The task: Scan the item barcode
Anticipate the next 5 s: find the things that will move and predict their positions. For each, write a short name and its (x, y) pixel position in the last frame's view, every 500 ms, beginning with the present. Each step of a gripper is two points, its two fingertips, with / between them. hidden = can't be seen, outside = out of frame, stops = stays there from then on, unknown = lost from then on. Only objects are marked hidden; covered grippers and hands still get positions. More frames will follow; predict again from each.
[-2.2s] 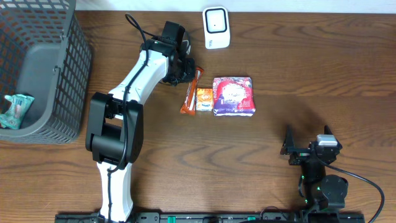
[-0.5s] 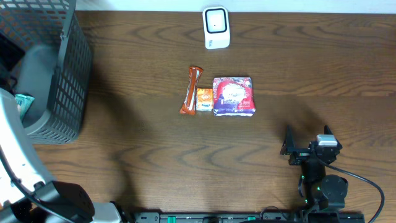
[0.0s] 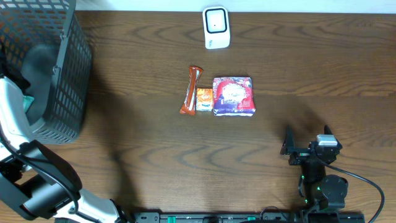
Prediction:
teal snack packet: (16, 111) hidden hidden hidden (32, 84) (37, 41) (93, 15) (148, 40) (169, 72) (178, 87) (179, 88)
left gripper: (26, 82)/(15, 90) (37, 92)/(27, 103) (37, 101)/(28, 114) (33, 104)/(25, 118) (34, 89)/(31, 103) (35, 36)/(38, 49) (92, 10)/(93, 23) (150, 37)/(153, 50) (173, 67)/(173, 82) (183, 77)/(181, 91) (173, 77)/(171, 93)

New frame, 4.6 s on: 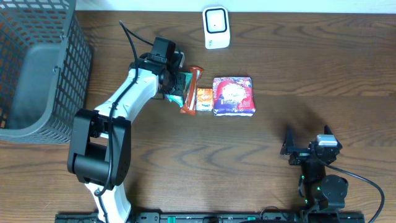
left gripper: (184, 77)/(182, 92) (170, 77)/(169, 93) (155, 76)/(155, 94) (154, 79)/(154, 97) stops

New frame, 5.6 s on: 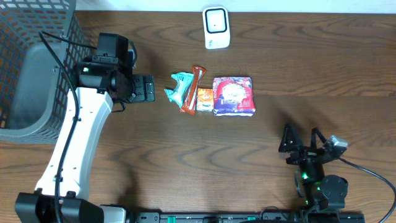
right gripper: (288, 124)/(315, 129) (285, 126)/(313, 123) (282, 128)/(310, 118) (278, 126)/(302, 111) (267, 107)/(274, 101) (266, 93)/(266, 91) (262, 98)/(263, 95) (249, 98)/(250, 96) (232, 94)/(232, 91) (225, 100)/(225, 97) (210, 109)/(210, 106)

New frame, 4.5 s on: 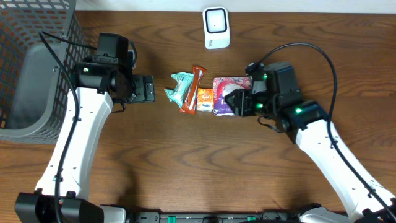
right gripper: (225, 100)/(225, 97) (210, 109)/(210, 106) (205, 100)/(205, 96) (201, 90)/(200, 87) (221, 94)/(218, 74) (222, 101)/(221, 84) (227, 100)/(226, 82) (227, 105)/(225, 89) (233, 102)/(232, 84) (254, 98)/(255, 82) (248, 99)/(246, 92)

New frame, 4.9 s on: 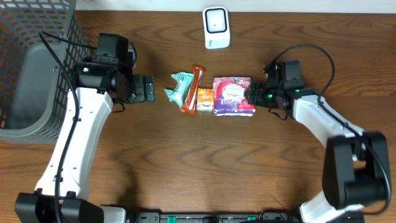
purple and pink package: (234, 96) (238, 96) (242, 96) (245, 97) (245, 98) (263, 91) (299, 84) (287, 92) (276, 95) (264, 98) (259, 100)
right gripper: (247, 99)/(245, 92) (250, 100)/(248, 93) (254, 102)/(250, 94) (256, 103)/(252, 95) (256, 104)/(252, 96) (269, 98)/(266, 90) (294, 90)/(296, 81) (278, 97)/(281, 85) (271, 96)/(272, 82) (263, 95)/(262, 79) (256, 99)/(255, 82)

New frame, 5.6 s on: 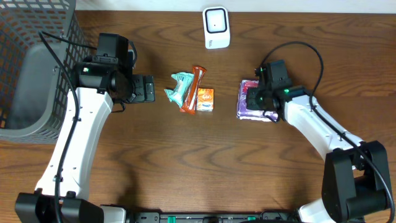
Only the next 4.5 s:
purple and pink package: (257, 100) (257, 100) (257, 100) (258, 100) (259, 100) (260, 99) (257, 97) (247, 91) (248, 95) (251, 103)
right gripper: (248, 107)/(249, 90) (235, 108)/(234, 91) (221, 110)/(219, 92) (213, 110)/(211, 92) (225, 106)/(227, 91) (236, 104)/(241, 90) (236, 102)/(240, 88) (228, 95)/(226, 77) (240, 97)/(237, 84) (257, 101)/(254, 96)

